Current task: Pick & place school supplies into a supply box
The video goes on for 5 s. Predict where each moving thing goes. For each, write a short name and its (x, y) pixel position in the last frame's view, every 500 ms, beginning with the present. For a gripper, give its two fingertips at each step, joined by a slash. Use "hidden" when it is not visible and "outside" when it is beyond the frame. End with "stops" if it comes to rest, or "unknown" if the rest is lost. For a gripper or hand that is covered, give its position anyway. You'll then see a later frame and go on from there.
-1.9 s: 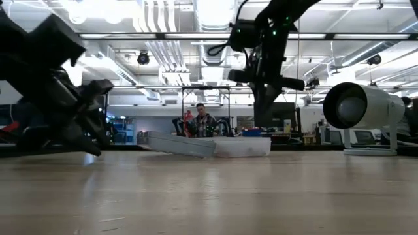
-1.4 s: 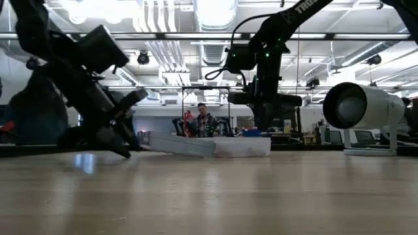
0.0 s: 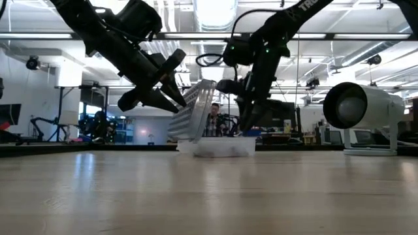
translucent plastic supply box with gray hinged lid: (207, 126) (208, 127) (213, 135) (216, 141) (205, 142) (191, 142) (191, 142) (190, 142) (184, 142) stops
robot's left gripper: (179, 109)/(184, 104) (183, 112)/(188, 108) (196, 119)/(200, 113) (171, 113)/(176, 108) (149, 126)/(154, 123) (159, 106)/(163, 100) (187, 94)/(192, 87) (188, 128)/(194, 123) (183, 127)/(189, 122) (180, 129)/(186, 125) (179, 130)/(184, 126)
robot's right gripper: (241, 131)/(243, 132) (253, 113)/(256, 113) (250, 110)/(254, 111) (230, 118)/(233, 119) (219, 128)/(223, 130) (238, 100)/(242, 101) (248, 135)/(250, 136) (231, 146)/(233, 147) (213, 145)/(215, 147) (227, 153)/(230, 155) (210, 131)/(213, 133)

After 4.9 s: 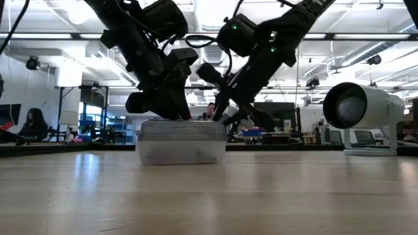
translucent plastic supply box with gray hinged lid: (182, 142) (182, 142) (183, 142) (176, 142) (170, 142) (163, 142) (163, 142) (163, 142) (179, 142) (188, 142) (188, 142)
robot's left gripper: (179, 130)/(184, 126) (179, 130)/(185, 126) (180, 130)/(186, 125) (180, 130)/(186, 125) (181, 129)/(187, 125) (180, 121)/(186, 116) (180, 78)/(185, 72) (110, 94)/(115, 90) (123, 138)/(130, 135) (137, 91)/(142, 85) (142, 2)/outside
robot's right gripper: (207, 130)/(209, 131) (216, 136)/(218, 137) (213, 139)/(216, 140) (207, 140)/(209, 141) (200, 145)/(202, 146) (216, 152)/(218, 154) (224, 116)/(226, 117) (233, 120)/(235, 121) (230, 116)/(232, 117) (236, 76)/(237, 77) outside

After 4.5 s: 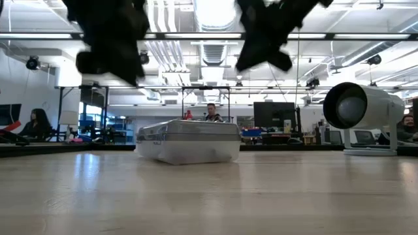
robot's left gripper: (137, 91)/(142, 85) (142, 2)/outside outside outside (96, 38)/(90, 28) (99, 54)/(94, 45) (99, 59)/(95, 49) (107, 65)/(104, 57) (108, 77)/(106, 69) (108, 98)/(106, 91) (105, 115)/(104, 109)
robot's right gripper: (236, 76)/(237, 77) outside (327, 9)/(326, 12) (345, 4)/(343, 7) (342, 10)/(340, 13) (335, 52)/(334, 54) (335, 53)/(333, 55) (332, 55)/(331, 57) (332, 54)/(331, 57) (332, 54)/(331, 57) (331, 58)/(330, 61)

